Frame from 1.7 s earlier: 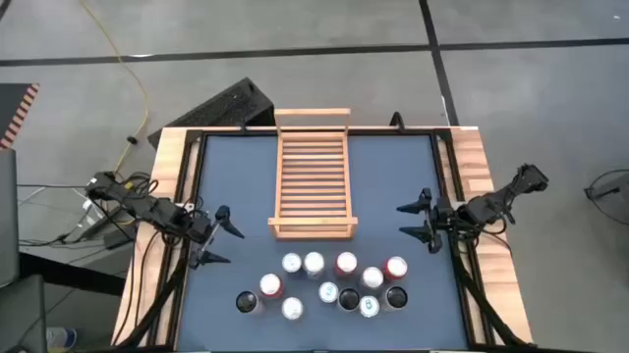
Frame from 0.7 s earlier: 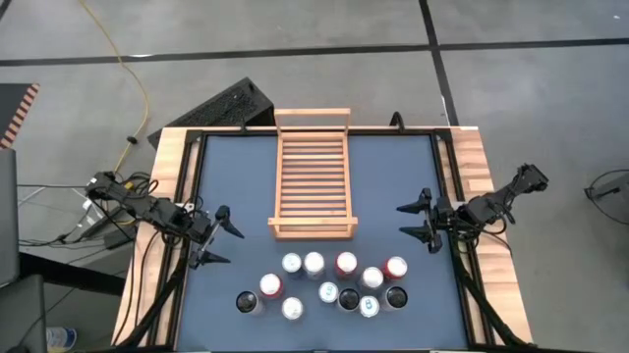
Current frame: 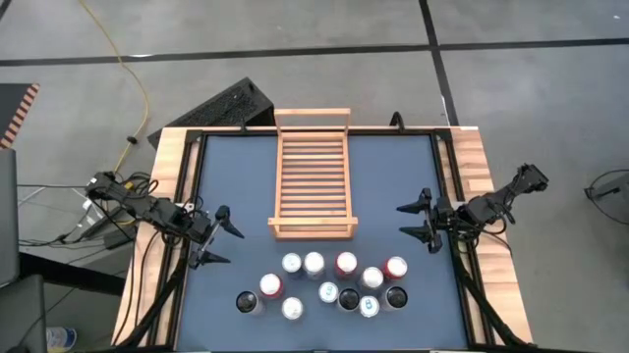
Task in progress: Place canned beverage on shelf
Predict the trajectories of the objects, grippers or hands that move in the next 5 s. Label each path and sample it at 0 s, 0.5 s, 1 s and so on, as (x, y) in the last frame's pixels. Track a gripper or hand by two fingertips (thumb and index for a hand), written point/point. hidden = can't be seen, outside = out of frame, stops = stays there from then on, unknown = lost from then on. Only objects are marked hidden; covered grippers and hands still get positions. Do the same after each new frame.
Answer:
robot's left gripper: (244, 240)/(231, 262) (245, 231)/(235, 257) (239, 225)/(227, 250) (230, 219)/(211, 240) (224, 211)/(201, 228) (220, 199)/(200, 219) (232, 202)/(223, 228) (275, 232)/(265, 263) (288, 242)/(275, 273) (270, 221)/(258, 254) (269, 220)/(258, 253)
robot's right gripper: (399, 227)/(397, 209) (399, 227)/(397, 209) (403, 224)/(400, 205) (408, 217)/(403, 199) (408, 212)/(404, 197) (423, 192)/(420, 174) (398, 204)/(400, 181) (397, 235)/(403, 215) (405, 273)/(412, 253) (421, 291)/(430, 271) (413, 310)/(426, 294)

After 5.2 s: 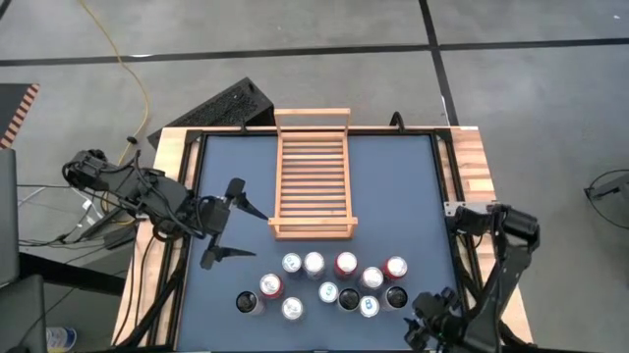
silver can with black lid: (394, 299) (393, 297) (389, 292) (385, 288) (387, 289) (394, 294) (362, 269) (326, 251) (306, 236) (296, 225) (287, 231)
robot's left gripper: (269, 220)/(258, 253) (269, 220)/(258, 253) (269, 220)/(258, 253) (269, 220)/(258, 253) (269, 220)/(258, 253) (264, 216)/(253, 250) (260, 209)/(250, 242) (271, 208)/(260, 241) (275, 202)/(268, 234) (283, 208)/(273, 239) (281, 213)/(269, 244)
robot's right gripper: (407, 317)/(420, 302) (392, 309)/(406, 295) (380, 302)/(393, 289) (377, 297)/(388, 286) (380, 299)/(389, 291) (387, 300)/(396, 290) (365, 269)/(374, 258) (322, 248)/(329, 234) (302, 236)/(308, 222) (295, 232)/(300, 218) (286, 238)/(291, 224)

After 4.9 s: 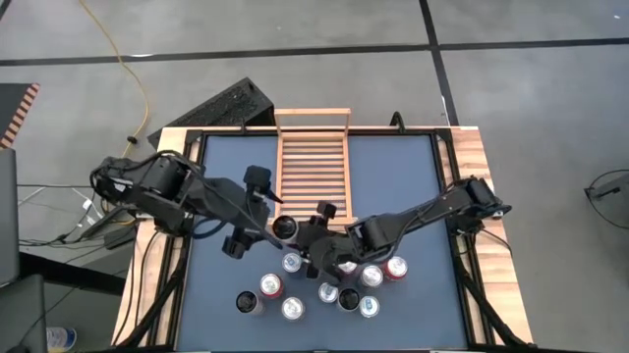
silver can with black lid: (289, 231) (280, 230) (280, 228) (280, 226) (279, 224) (279, 224) (280, 220) (281, 215) (282, 211) (282, 210) (276, 213)
robot's left gripper: (282, 207)/(272, 239) (279, 212)/(267, 243) (283, 206)/(273, 236) (283, 195)/(276, 226) (279, 205)/(270, 236) (280, 203)/(270, 234) (280, 201)/(272, 231) (279, 196)/(274, 227) (280, 193)/(276, 225) (281, 187)/(279, 218) (278, 188)/(276, 218)
robot's right gripper: (291, 237)/(295, 223) (282, 237)/(286, 223) (280, 234)/(284, 220) (279, 234)/(283, 220) (279, 233)/(283, 220) (279, 234)/(283, 220) (279, 232)/(283, 218) (279, 225)/(285, 212) (280, 219)/(287, 206) stops

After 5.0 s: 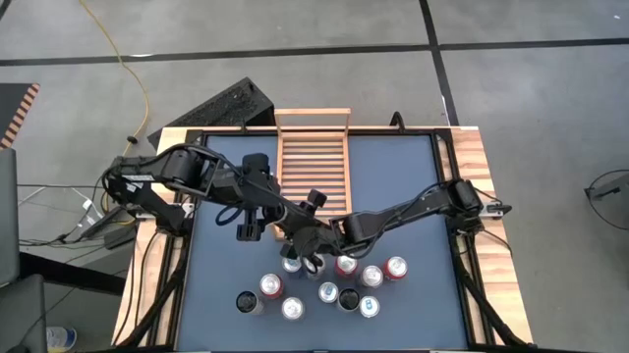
silver can with black lid: (276, 213) (277, 211) (277, 209) (277, 209) (277, 209) (277, 210) (278, 212) (278, 213) (278, 204) (286, 164) (292, 130)
robot's left gripper: (278, 188)/(276, 218) (277, 194)/(274, 224) (277, 194)/(272, 225) (278, 187)/(274, 218) (280, 193)/(275, 223) (280, 200)/(275, 226) (280, 203)/(276, 223) (278, 203)/(273, 224) (277, 192)/(269, 212) (284, 146)/(279, 165) (289, 110)/(284, 127)
robot's right gripper: (278, 217)/(285, 204) (277, 217)/(284, 204) (277, 215)/(284, 203) (277, 216)/(283, 203) (277, 217)/(284, 204) (277, 217)/(284, 204) (277, 220)/(283, 206) (285, 231)/(291, 213) (316, 240)/(323, 221) (352, 248)/(362, 227) (364, 229)/(377, 211)

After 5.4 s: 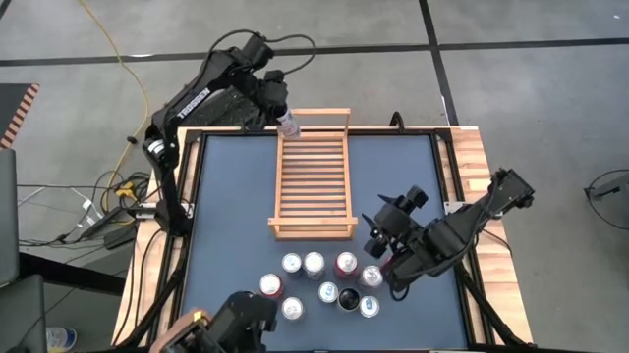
silver can with black lid: (287, 123) (287, 132) (287, 135) (288, 134) (290, 135) (290, 138) stops
human hand: (203, 332)/(210, 316) (213, 329)/(220, 314) (215, 327)/(223, 312) (217, 325)/(226, 310) (223, 322)/(233, 307) (230, 318)/(241, 301) (232, 316)/(242, 299) (232, 316)/(242, 299) (233, 318)/(243, 302) (236, 324)/(247, 309) (229, 329)/(239, 315)
robot's left gripper: (286, 109)/(282, 124) (289, 121)/(282, 134) (288, 122)/(281, 136) (289, 122)/(282, 136) (292, 125)/(285, 137) (295, 126)/(289, 139) (293, 127)/(288, 139) (293, 125)/(288, 139) (293, 123)/(289, 137) (294, 123)/(290, 138) (290, 127)/(286, 142)
robot's right gripper: (366, 212)/(379, 195) (367, 206)/(380, 189) (378, 168)/(389, 152) (408, 136)/(418, 124) (397, 143)/(406, 131) (395, 144)/(403, 133) (395, 144)/(403, 133) (395, 144)/(403, 133) (394, 146)/(404, 132) stops

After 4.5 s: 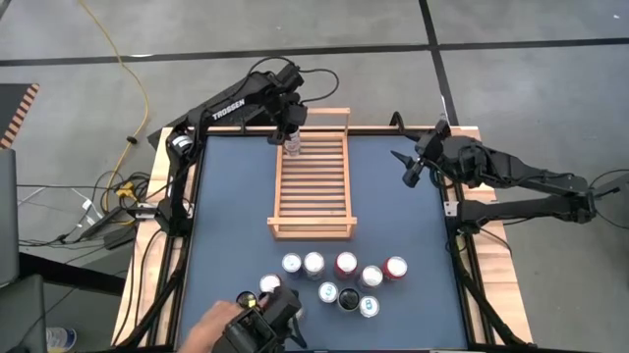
human hand: (236, 324)/(247, 309) (229, 329)/(239, 315) (225, 332)/(235, 319) outside outside outside outside outside outside outside outside
robot's left gripper: (294, 123)/(290, 138) (290, 127)/(286, 142) (287, 119)/(283, 134) (276, 114)/(274, 133) (262, 193)/(255, 215) (261, 237)/(261, 260) (263, 234)/(262, 257) (263, 229)/(261, 252) (291, 245)/(284, 269) (299, 241)/(293, 262) (300, 249)/(293, 271)
robot's right gripper: (392, 150)/(403, 134) (392, 150)/(402, 134) (391, 150)/(402, 135) (380, 157)/(389, 141) (377, 170)/(385, 153) (372, 186)/(377, 169) (389, 233)/(393, 216) (402, 266)/(405, 248) (399, 266)/(402, 248) (396, 265)/(400, 247) (393, 264)/(396, 246)

